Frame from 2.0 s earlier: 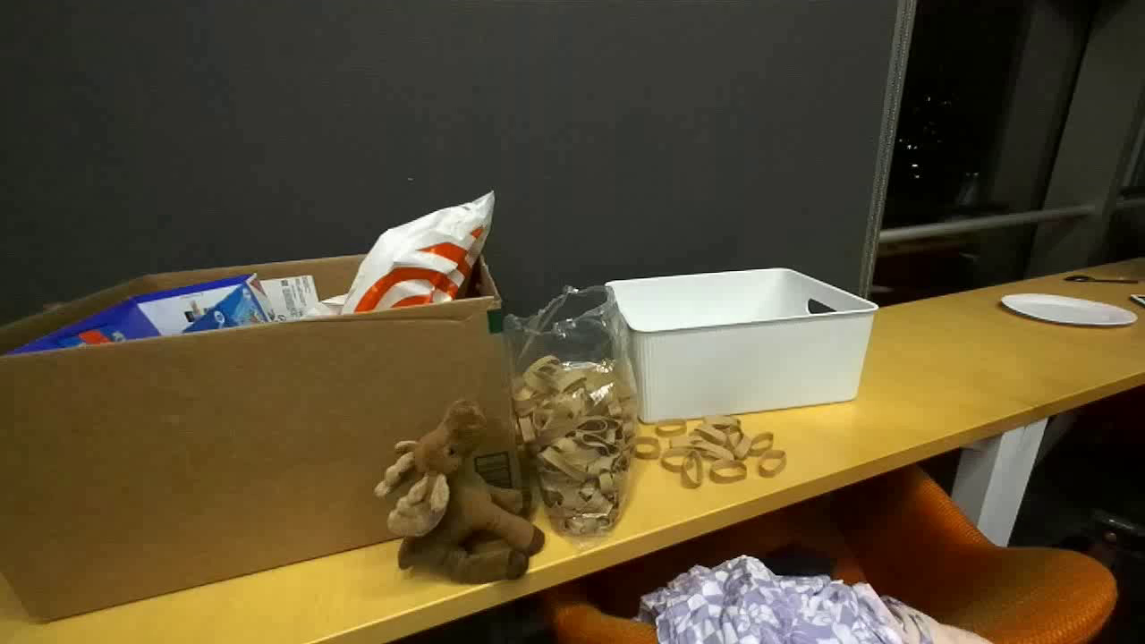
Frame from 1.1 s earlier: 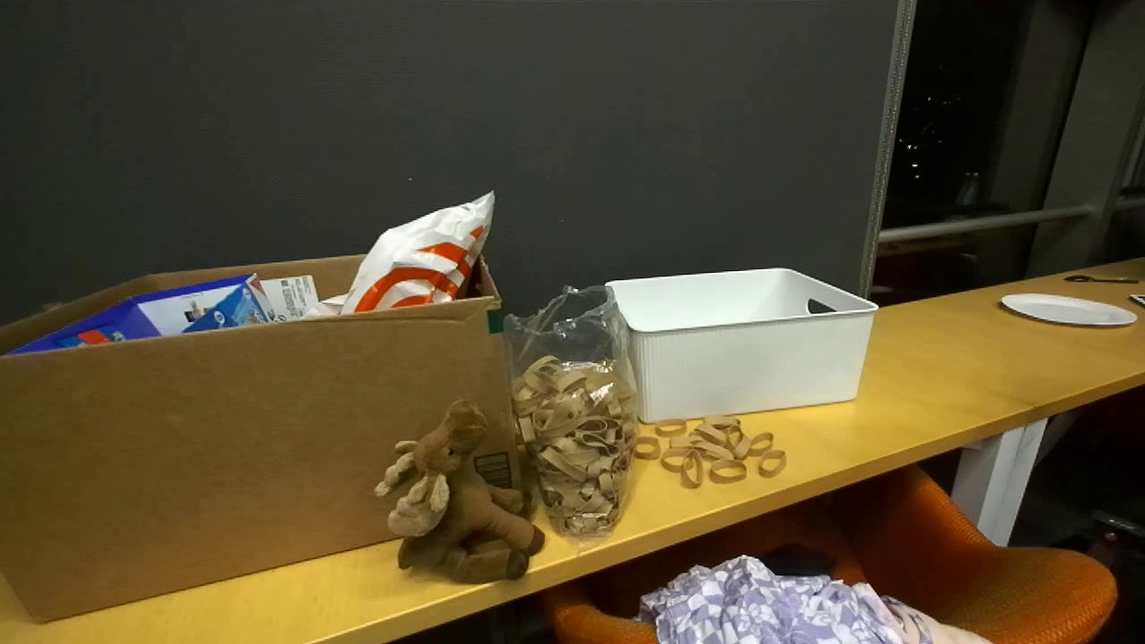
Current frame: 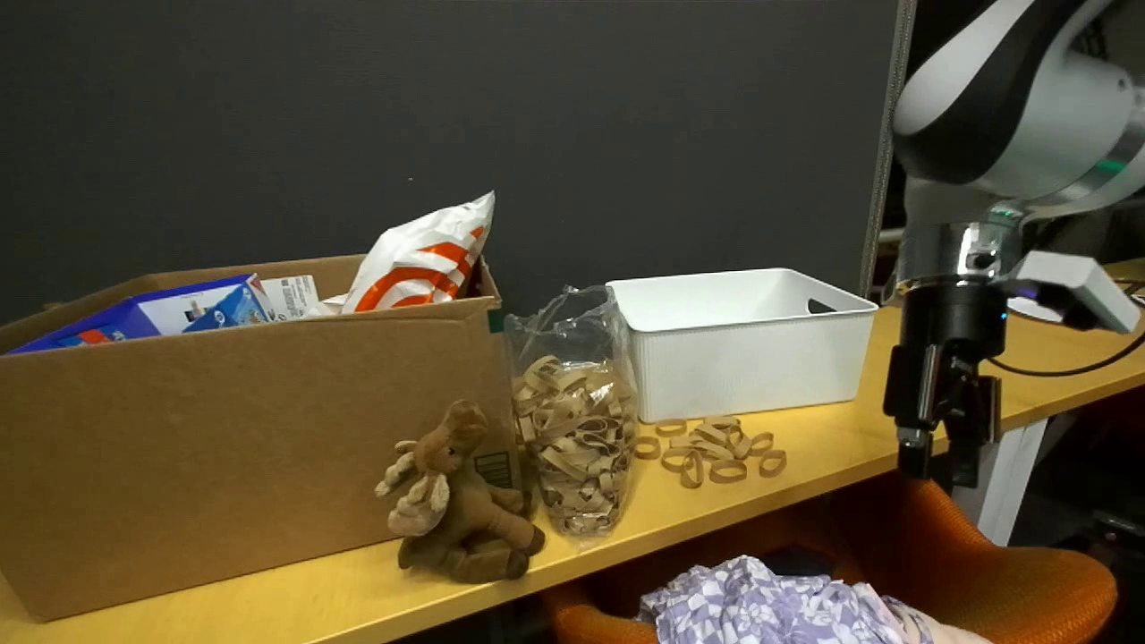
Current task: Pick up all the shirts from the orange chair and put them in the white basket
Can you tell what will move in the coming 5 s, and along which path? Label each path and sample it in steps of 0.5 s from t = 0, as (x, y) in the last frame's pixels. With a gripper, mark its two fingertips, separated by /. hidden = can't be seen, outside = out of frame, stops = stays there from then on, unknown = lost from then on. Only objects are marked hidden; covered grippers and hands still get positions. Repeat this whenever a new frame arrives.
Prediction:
purple and white checkered shirt: (773, 619) (773, 619) (773, 619) (777, 619) (776, 617) (765, 595) (749, 560) (733, 526) (653, 368) (669, 210) (702, 186)
peach shirt: (912, 637) (912, 637) (912, 637) (912, 638) (908, 638) (898, 621) (887, 595) (875, 569) (789, 463) (779, 239) (793, 181)
gripper: (966, 486)/(921, 479) (898, 592)/(850, 598) (875, 633)/(830, 641) (849, 637)/(831, 639) (831, 627)/(826, 627) (789, 540)/(785, 540) (749, 408)/(744, 407) (738, 340)/(733, 338) (679, 181)/(674, 175) outside outside

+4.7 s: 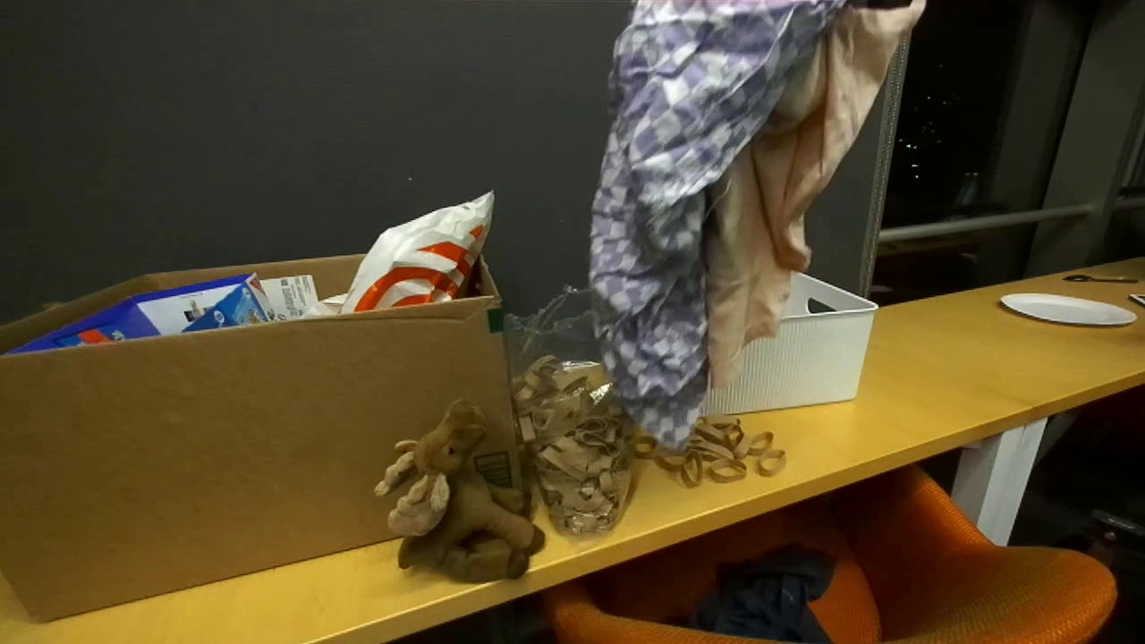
purple and white checkered shirt: (687, 161) (710, 198) (733, 235) (751, 277) (749, 325) (746, 333) stops
peach shirt: (787, 152) (795, 195) (804, 239) (807, 286) (795, 333) stops
gripper: outside outside (824, 52)/(820, 52) (751, 196)/(748, 196) (780, 285)/(777, 286) (774, 288)/(757, 290) (786, 237)/(755, 236) (847, 289)/(812, 285) (915, 378)/(878, 379) (946, 459)/(902, 461) (956, 529)/(911, 541)

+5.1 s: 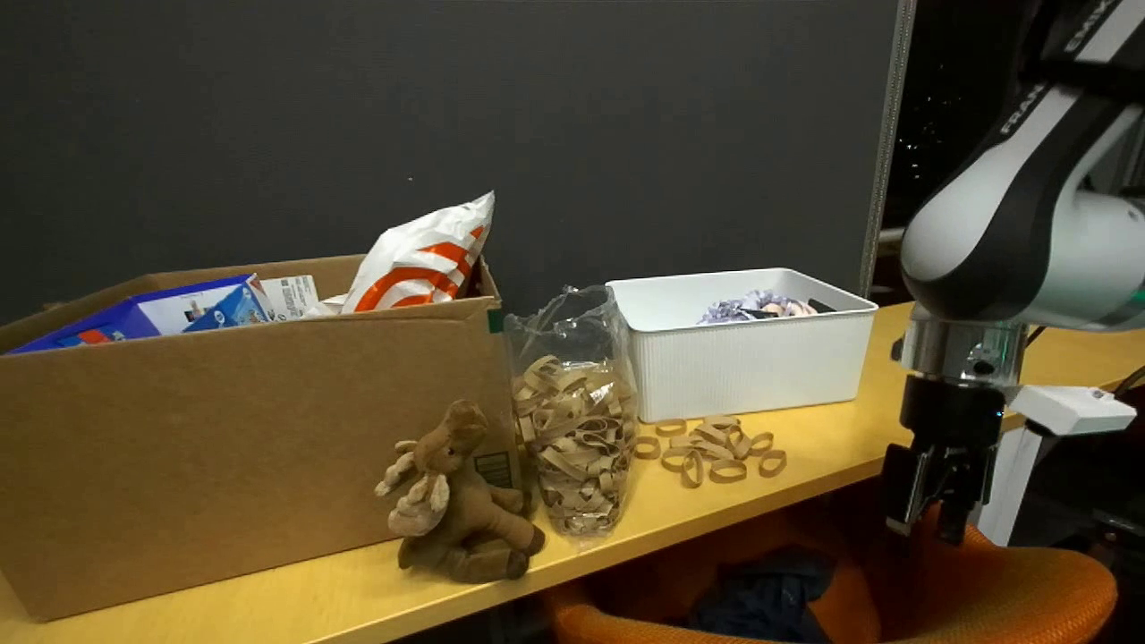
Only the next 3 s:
gripper: (948, 544)/(903, 559) (905, 554)/(869, 579) (871, 577)/(840, 606) (852, 585)/(825, 618) (849, 585)/(824, 620) (849, 555)/(819, 588) (877, 564)/(842, 602)

